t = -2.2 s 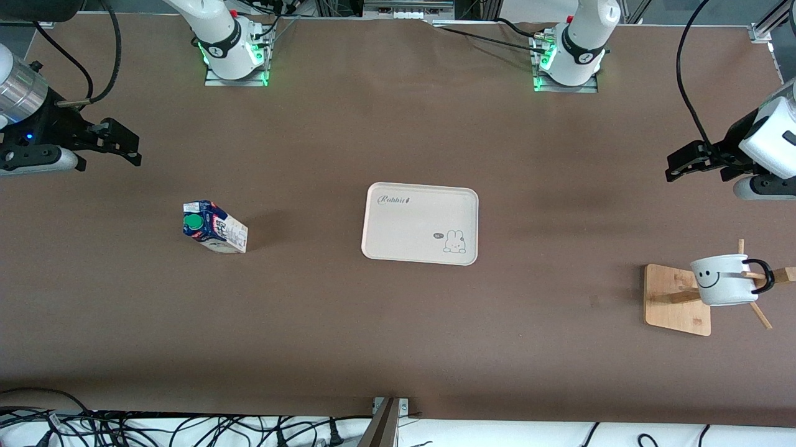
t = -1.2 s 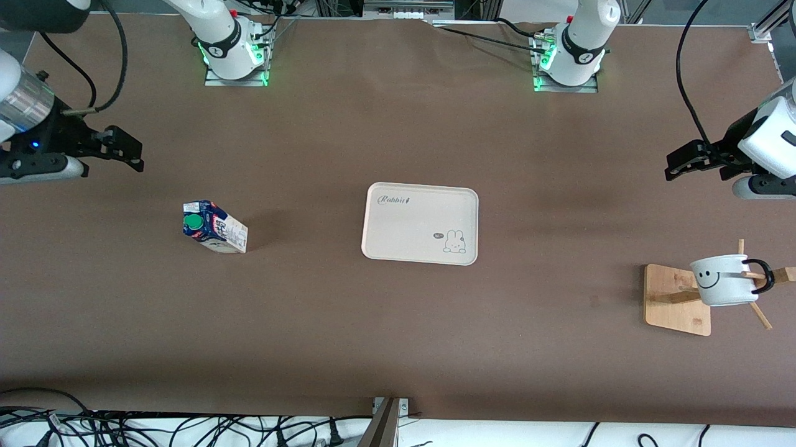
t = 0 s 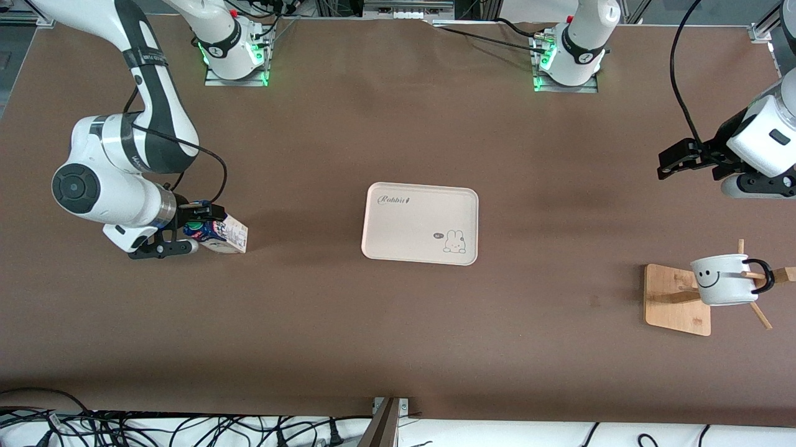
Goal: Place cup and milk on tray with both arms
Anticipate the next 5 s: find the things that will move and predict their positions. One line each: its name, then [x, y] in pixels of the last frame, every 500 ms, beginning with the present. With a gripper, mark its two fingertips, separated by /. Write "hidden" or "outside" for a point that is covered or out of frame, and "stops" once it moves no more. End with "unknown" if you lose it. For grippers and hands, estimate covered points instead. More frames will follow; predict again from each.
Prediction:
blue and white milk carton: [215, 228] [220, 231] [276, 223] [367, 207] [389, 205] stops
robot's left gripper: [661, 174]/[711, 175] [661, 174]/[711, 175] [661, 174]/[711, 175] [662, 174]/[712, 174] [662, 174]/[712, 175] [651, 187]/[696, 185] [661, 212]/[706, 207] [690, 243]/[728, 231] [698, 252]/[715, 235] [705, 275]/[715, 258] [712, 277]/[713, 274]
robot's right gripper: [184, 221]/[219, 217] [197, 220]/[210, 219] [253, 208]/[266, 207] [371, 186]/[384, 187] [383, 189]/[398, 190] [379, 190]/[404, 192] [366, 191]/[404, 194] [257, 192]/[301, 190] [168, 157]/[214, 151] [128, 135]/[174, 127] [104, 147]/[153, 143]

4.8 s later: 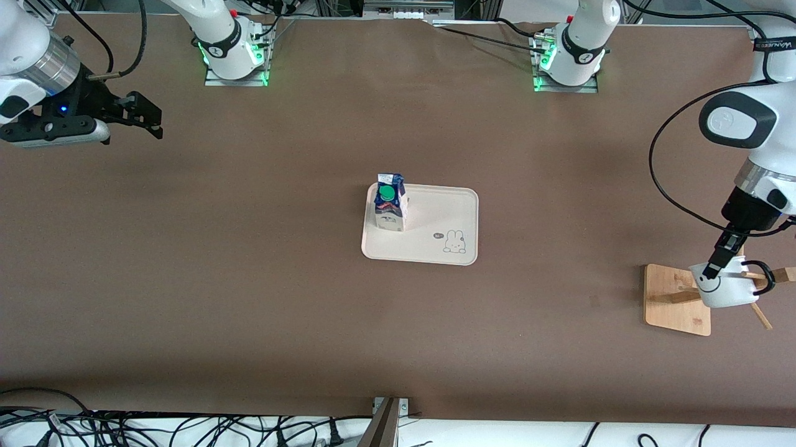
white smiley mug with black handle: [728, 282] [728, 280] [699, 272] [668, 232] [635, 193] [583, 184] hidden hidden hidden hidden hidden
robot's left gripper: [709, 276]/[713, 269] [714, 279]/[715, 277] [682, 268]/[684, 267] [647, 244]/[650, 243] [622, 170]/[626, 170] [558, 164]/[561, 164] [473, 180]/[476, 181] [445, 205]/[448, 205] [440, 208]/[450, 208] [434, 208]/[466, 209] [470, 183]/[510, 183]
robot's right gripper: [110, 141]/[158, 136] [101, 160]/[151, 156] [96, 162]/[146, 158] [96, 158]/[146, 155] [96, 158]/[146, 155] [98, 158]/[148, 154] [99, 157]/[149, 153] [100, 156]/[150, 152] [100, 153]/[150, 149] [99, 155]/[149, 151] [106, 161]/[154, 156]

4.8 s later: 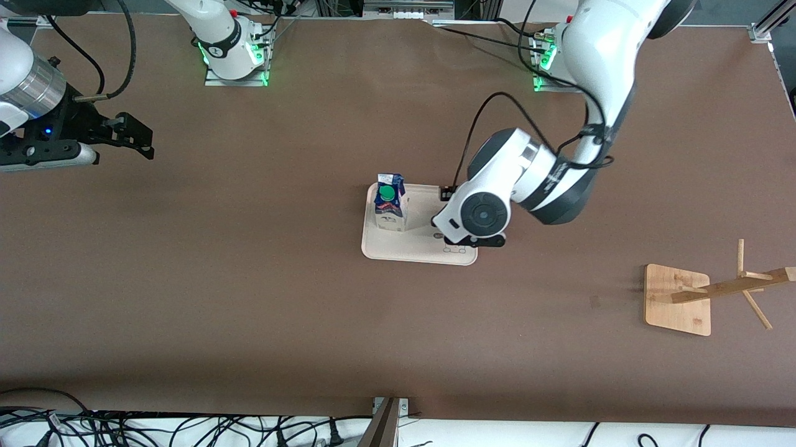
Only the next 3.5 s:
robot's left gripper: [455, 188]/[492, 189] [529, 190]/[574, 187] [642, 187]/[692, 183] [664, 178]/[713, 182] [650, 160]/[698, 163] [649, 158]/[698, 161] [652, 162]/[703, 165] [652, 167]/[703, 170]

